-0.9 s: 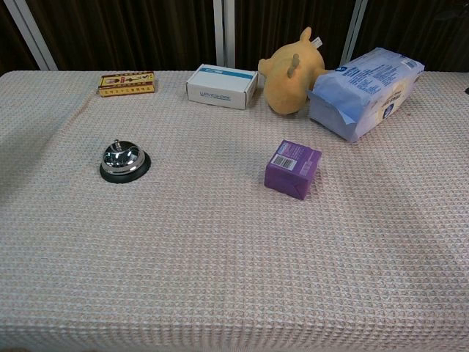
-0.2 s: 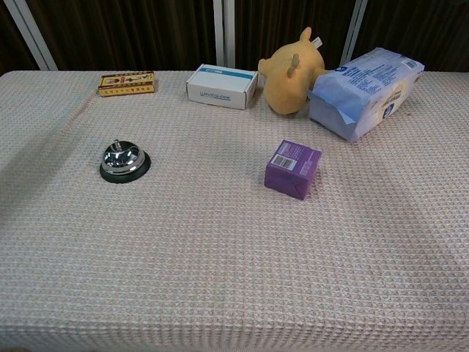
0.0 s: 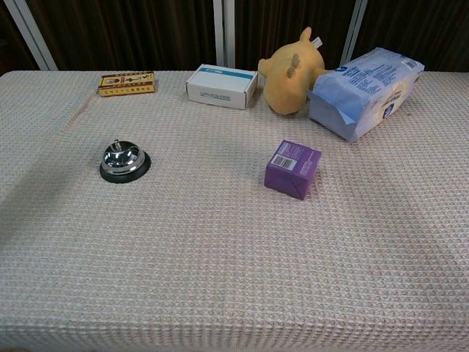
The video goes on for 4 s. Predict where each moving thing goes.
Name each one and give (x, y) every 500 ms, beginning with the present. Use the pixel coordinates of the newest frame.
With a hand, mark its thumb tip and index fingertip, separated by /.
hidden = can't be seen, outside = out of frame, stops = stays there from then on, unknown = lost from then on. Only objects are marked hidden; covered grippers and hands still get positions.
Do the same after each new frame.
left robot hand: outside (0, 161)/(42, 121) (59, 163)/(100, 122) (76, 170)/(117, 131) (76, 178)/(118, 137) (77, 177)/(120, 137) (76, 176)/(119, 138) (71, 164)/(113, 123) (64, 146)/(105, 100)

